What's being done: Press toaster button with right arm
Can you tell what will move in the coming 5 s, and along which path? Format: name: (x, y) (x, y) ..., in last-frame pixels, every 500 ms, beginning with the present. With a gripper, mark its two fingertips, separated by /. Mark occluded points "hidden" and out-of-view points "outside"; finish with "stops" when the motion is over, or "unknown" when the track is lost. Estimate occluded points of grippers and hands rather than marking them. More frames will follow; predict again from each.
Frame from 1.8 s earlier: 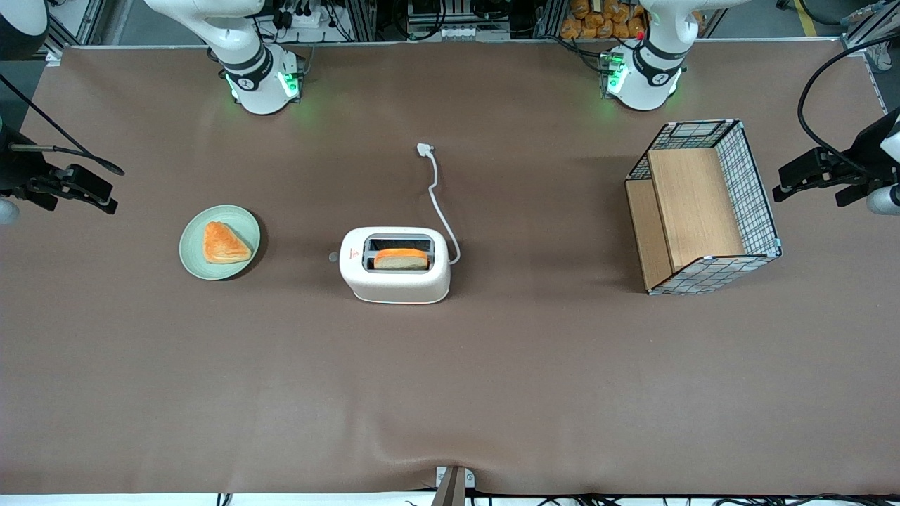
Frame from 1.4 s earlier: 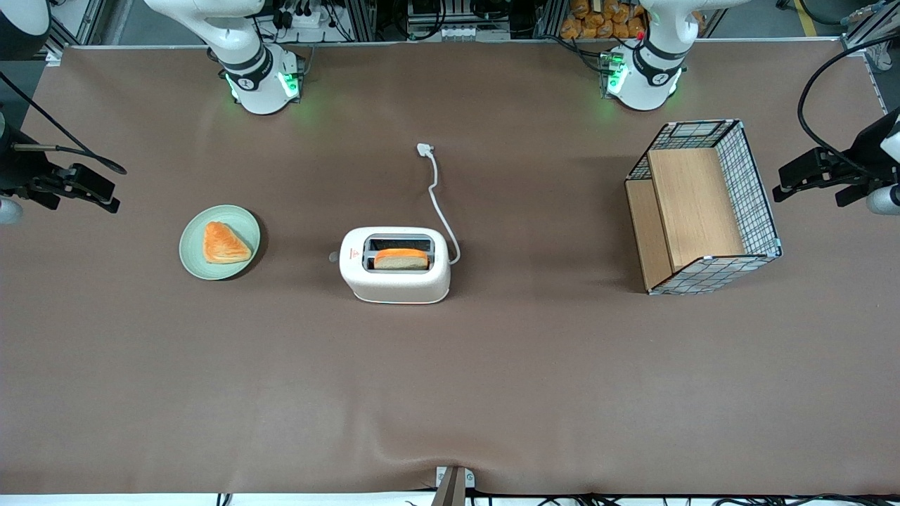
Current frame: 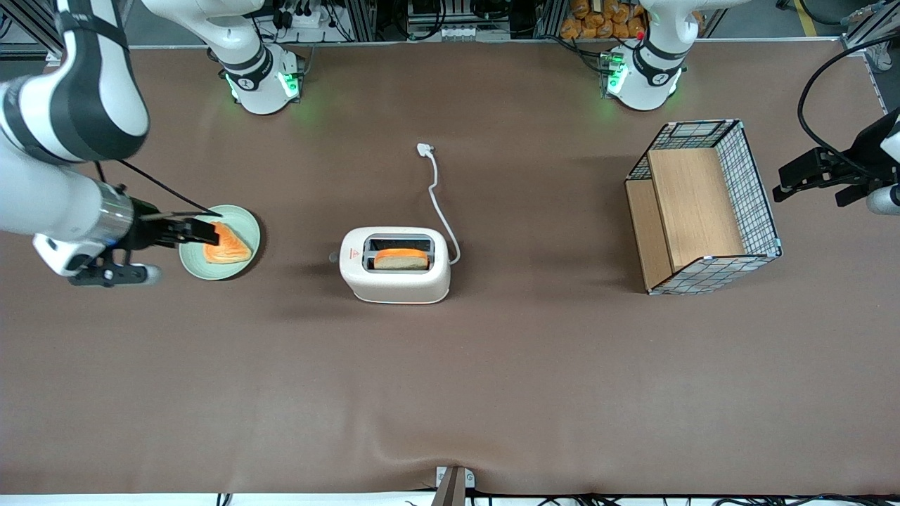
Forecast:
gripper: (177, 243)/(217, 240) (257, 252)/(263, 252) (310, 255)/(310, 255) (327, 251)/(327, 251) (327, 253)/(328, 253) (334, 256)/(334, 256) (335, 259)/(336, 259) (336, 261)/(337, 261) stops

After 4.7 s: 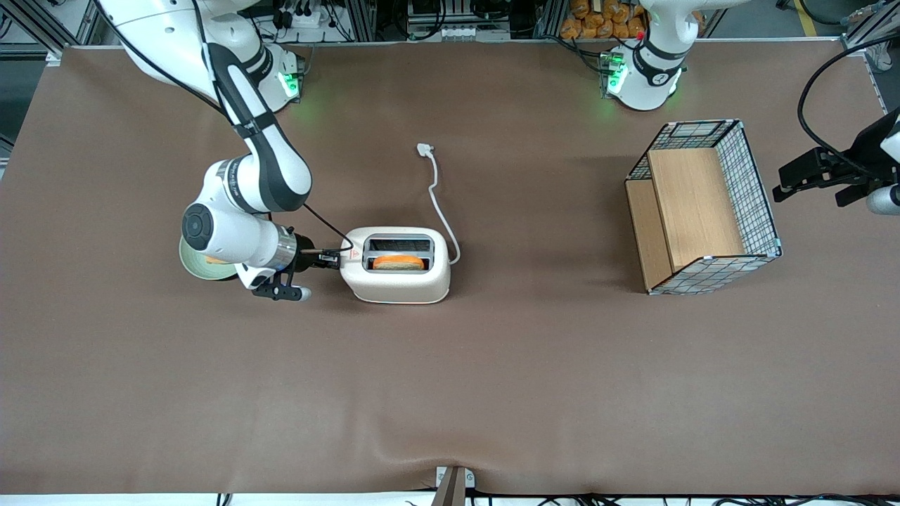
gripper: (339, 265)/(339, 265) (339, 266)/(339, 266) (339, 266)/(339, 266) (339, 266)/(339, 266) (339, 266)/(339, 266) (339, 266)/(339, 266) (339, 264)/(340, 264) (340, 261)/(340, 261) (332, 260)/(333, 260) (305, 261)/(310, 261) (199, 281)/(236, 280)

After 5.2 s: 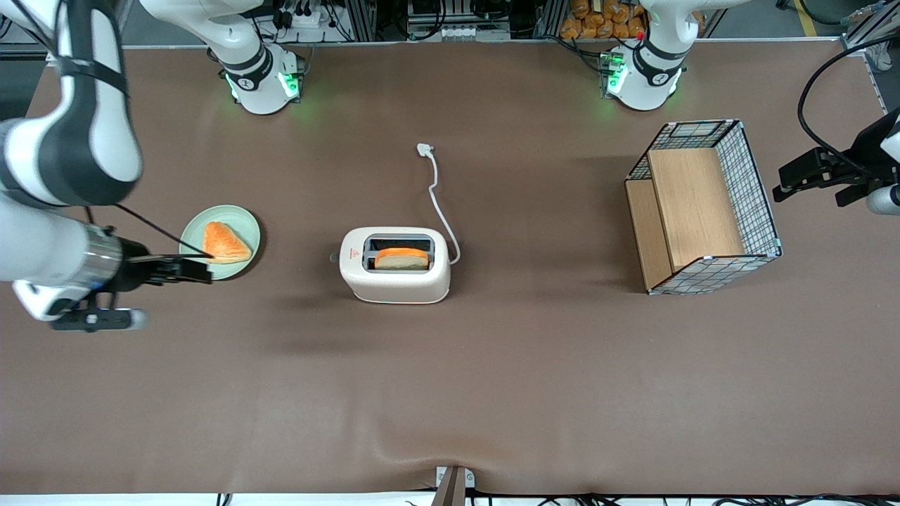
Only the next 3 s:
gripper: (163, 281)/(208, 279) (93, 267)/(140, 268) (52, 195)/(105, 195) (59, 180)/(111, 181) (56, 178)/(109, 179) stops

